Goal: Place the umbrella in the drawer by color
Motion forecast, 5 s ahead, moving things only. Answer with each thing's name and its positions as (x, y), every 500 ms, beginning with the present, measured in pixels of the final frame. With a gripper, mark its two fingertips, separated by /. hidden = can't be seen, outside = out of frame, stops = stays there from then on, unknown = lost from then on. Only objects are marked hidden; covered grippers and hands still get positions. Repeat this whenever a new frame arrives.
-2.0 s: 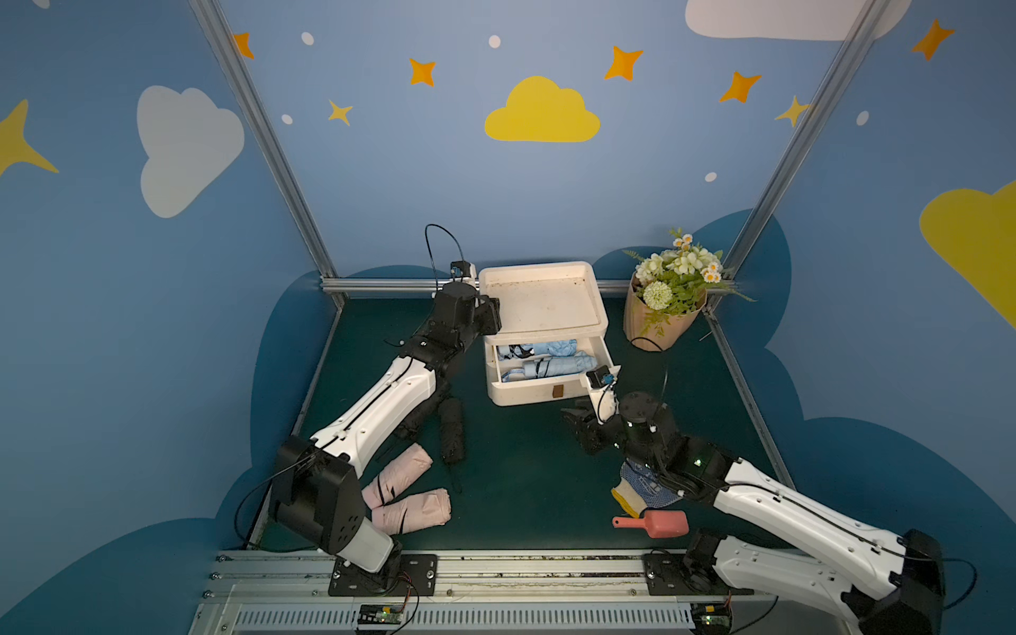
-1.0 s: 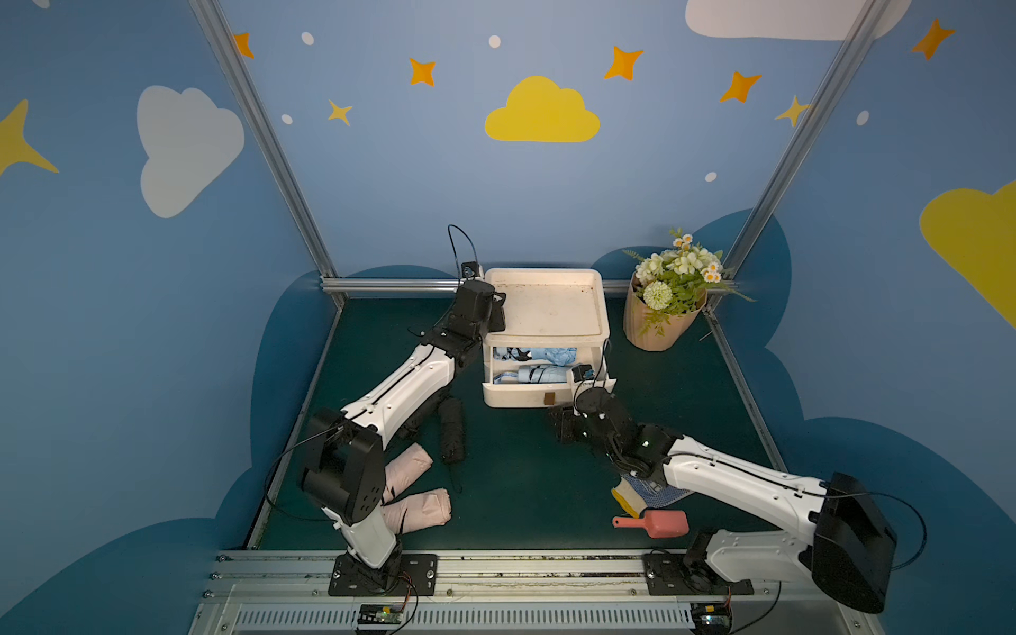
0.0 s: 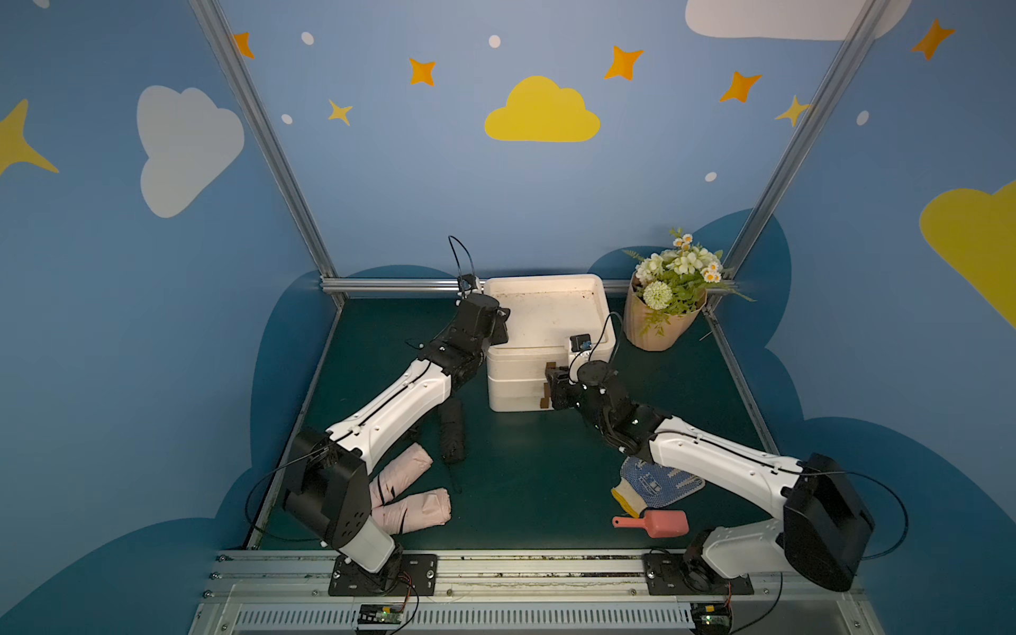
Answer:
white drawer with brown tab: (546, 365) (547, 365) (548, 367) (548, 367) (548, 370) (549, 386) (554, 406) stops
left gripper: (487, 313)/(510, 311) (487, 313)/(509, 311) (487, 313)/(510, 311) (487, 313)/(510, 311) (487, 313)/(509, 311) (486, 313)/(508, 311) (486, 311)/(508, 310) (484, 310)/(506, 308) (475, 323)/(496, 320) (448, 397)/(474, 396) (441, 433)/(466, 433)
right gripper: (546, 368)/(549, 376) (546, 383)/(549, 391) (552, 404)/(555, 411) (544, 397)/(547, 404) (547, 393)/(550, 397) (551, 411)/(555, 415) (560, 433)/(563, 438) (559, 439)/(564, 446) (582, 431)/(568, 440) (602, 427)/(586, 440) (608, 424)/(591, 439)

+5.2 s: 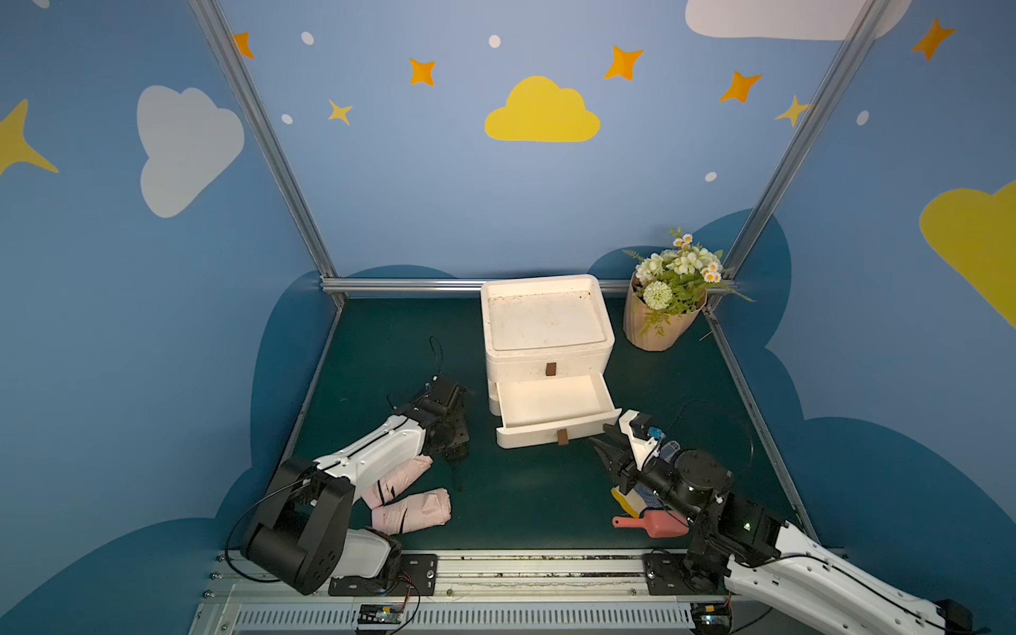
black folded umbrella: (454, 429) (462, 412) (469, 397) (511, 397) (534, 399) (537, 404) (536, 407) (566, 397) (583, 387) (553, 392) (538, 399)
left gripper: (443, 435)/(467, 435) (451, 425)/(474, 427) (458, 414)/(477, 418) (493, 413)/(508, 422) (514, 409)/(526, 422) (514, 413)/(527, 426) (512, 415)/(530, 430) (492, 402)/(525, 432) (453, 394)/(495, 421) (441, 398)/(485, 420) (439, 396)/(484, 415)
right gripper: (606, 424)/(589, 438) (595, 413)/(579, 428) (579, 398)/(564, 415) (561, 391)/(546, 408) (565, 391)/(554, 407) (564, 394)/(554, 410) (564, 399)/(556, 411) (593, 394)/(586, 404) (608, 387)/(601, 398) (581, 391)/(573, 403) (575, 392)/(568, 407)

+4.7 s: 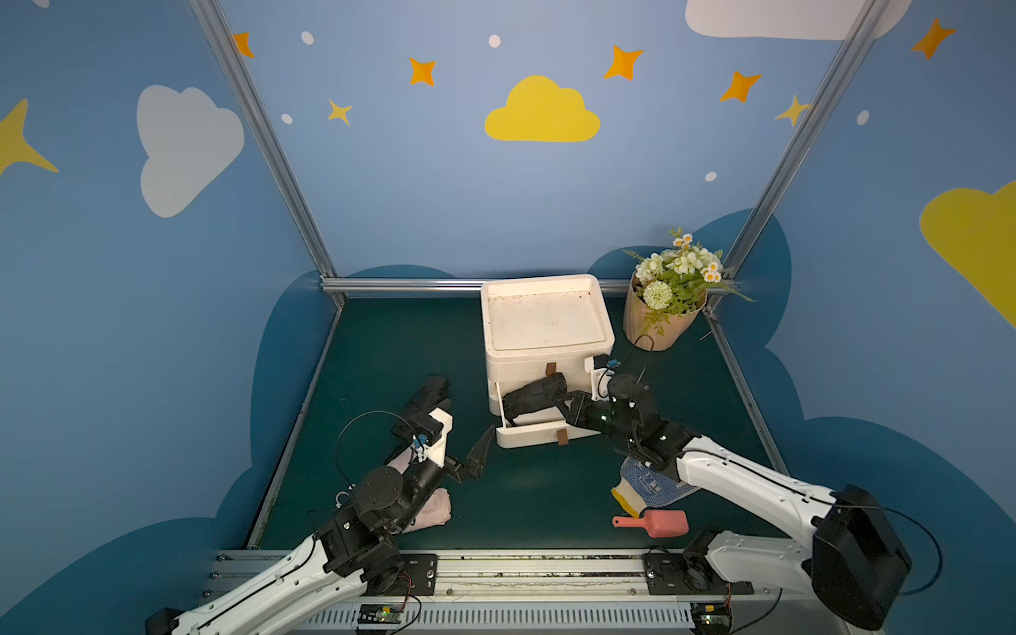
black folded umbrella: (421, 408) (421, 408) (421, 408) (424, 409) (428, 408) (429, 405) (429, 406) (439, 393) (470, 382) (502, 394) (525, 407)
left gripper: (449, 398)/(494, 427) (425, 394)/(473, 406) (394, 392)/(447, 396) (406, 396)/(448, 406) (420, 397)/(456, 409) (426, 395)/(457, 406) (426, 396)/(452, 406) (432, 391)/(457, 398) (457, 389)/(481, 395) (488, 400)/(507, 410) (512, 409)/(528, 422)
right gripper: (565, 394)/(557, 406) (585, 389)/(577, 405) (608, 387)/(592, 395) (606, 401)/(590, 410) (606, 406)/(590, 416) (607, 406)/(592, 416) (608, 406)/(592, 416) (608, 406)/(592, 416) (603, 406)/(587, 416) (588, 399)/(574, 412) (571, 391)/(561, 405)

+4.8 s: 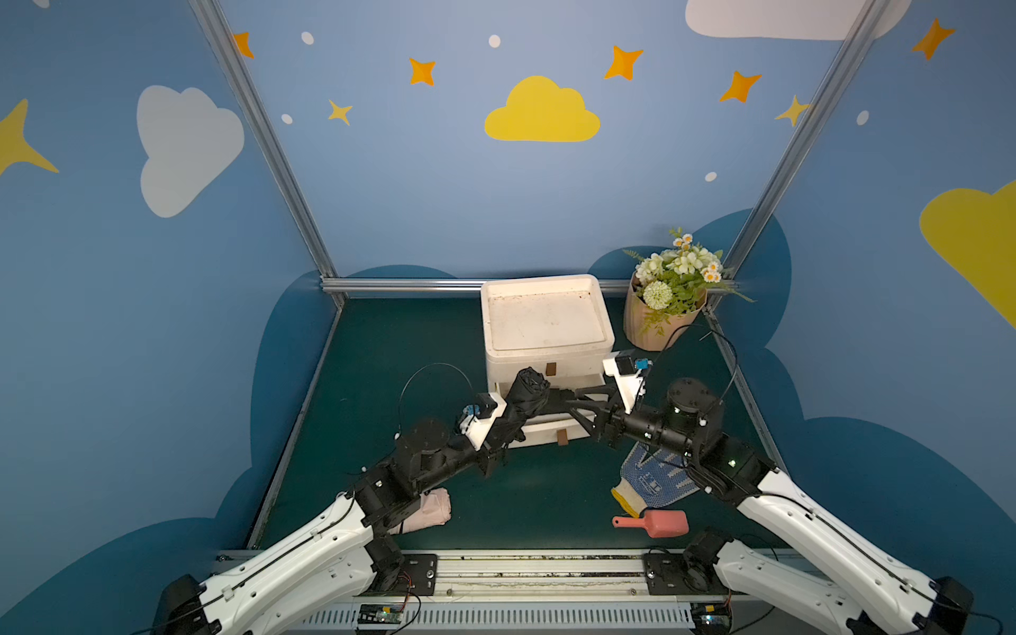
black folded umbrella: (519, 406) (533, 409) (552, 408) (569, 401) (563, 396) (545, 403) stops
left gripper: (505, 410)/(521, 422) (522, 407)/(539, 422) (521, 402)/(546, 429) (492, 396)/(530, 432) (460, 395)/(505, 424) (456, 397)/(503, 420) (456, 397)/(505, 419) (460, 389)/(508, 414) (465, 364)/(503, 380) (471, 339)/(499, 345) (476, 318)/(496, 316)
right gripper: (573, 391)/(562, 406) (567, 391)/(559, 403) (581, 388)/(574, 399) (601, 384)/(595, 396) (591, 384)/(585, 396) (574, 391)/(568, 403) (578, 400)/(571, 413) (594, 403)/(579, 410) (586, 416)/(575, 423) (578, 429)/(572, 436) (569, 439)/(566, 446)

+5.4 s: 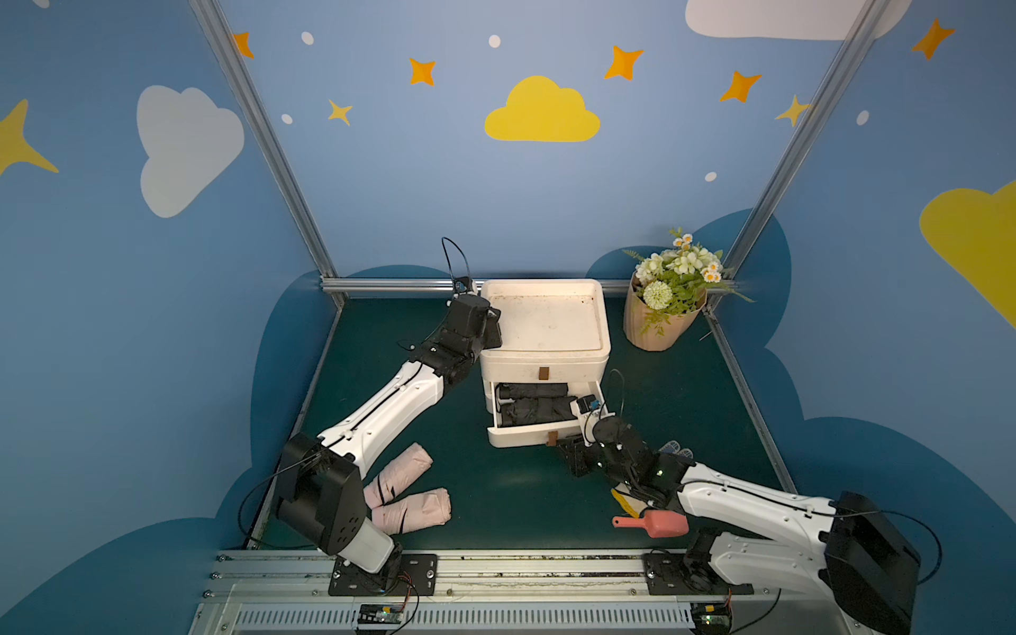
white drawer cabinet: (544, 346) (537, 338) (521, 330) (522, 332) (522, 332) (526, 333) (530, 335) stops
white drawer with brown tab: (544, 349) (538, 339) (524, 330) (525, 332) (525, 332) (529, 332) (533, 333) (537, 337) stops
white drawer with brown tab: (546, 410) (549, 401) (541, 389) (536, 384) (532, 380) (532, 372) (533, 364) stops
white drawer with brown tab: (541, 386) (536, 379) (522, 371) (522, 371) (522, 371) (526, 374) (530, 376) stops
black folded umbrella: (532, 391) (530, 383) (522, 375) (521, 375) (519, 372) hidden hidden hidden hidden hidden hidden
black folded umbrella: (538, 411) (540, 402) (533, 391) (529, 388) (526, 384) hidden hidden hidden hidden hidden hidden
right gripper: (557, 438)/(556, 444) (560, 419)/(558, 427) (557, 410)/(554, 418) (524, 410)/(521, 418) (509, 408)/(505, 416) (516, 395)/(514, 403) (529, 378)/(527, 386) (530, 377)/(528, 383) (539, 390)/(538, 396) (552, 414)/(551, 421) (545, 404)/(543, 414)

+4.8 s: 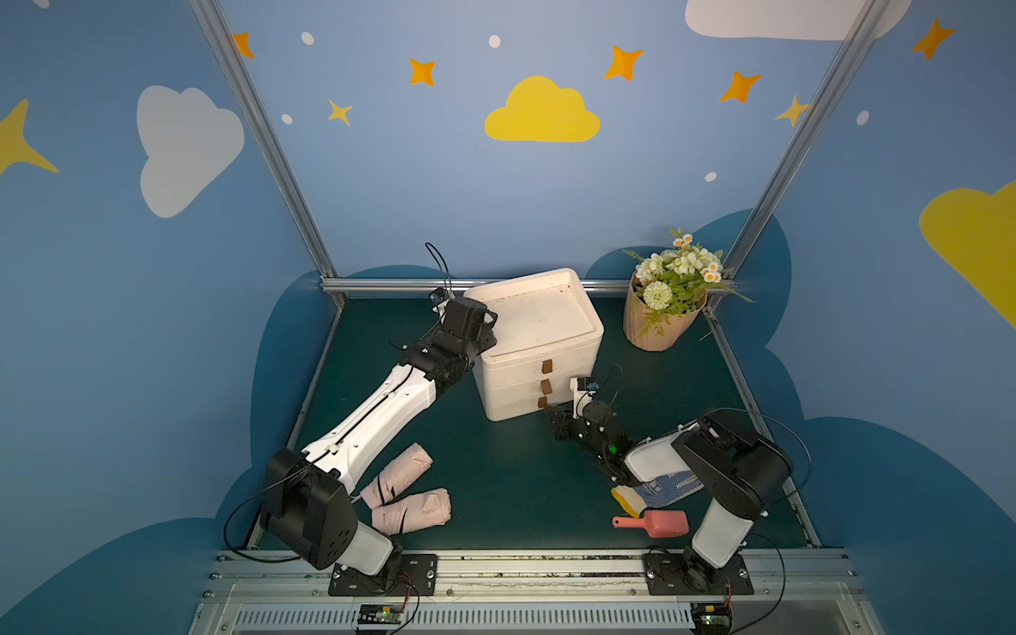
white drawer with brown tab: (535, 383) (535, 383) (535, 383) (537, 389) (540, 407) (544, 424) stops
left gripper: (476, 316)/(497, 314) (476, 316)/(497, 314) (476, 316)/(497, 314) (476, 316)/(497, 314) (475, 315)/(496, 313) (475, 314)/(495, 313) (475, 312)/(494, 310) (471, 328)/(489, 326) (419, 422)/(454, 427) (404, 455)/(444, 460) (411, 448)/(446, 452)
right gripper: (548, 405)/(546, 414) (543, 403)/(540, 413) (543, 401)/(542, 409) (545, 408)/(545, 414) (550, 430)/(549, 436) (556, 451)/(554, 457) (562, 457)/(558, 466) (584, 446)/(571, 459) (597, 447)/(581, 462) stops

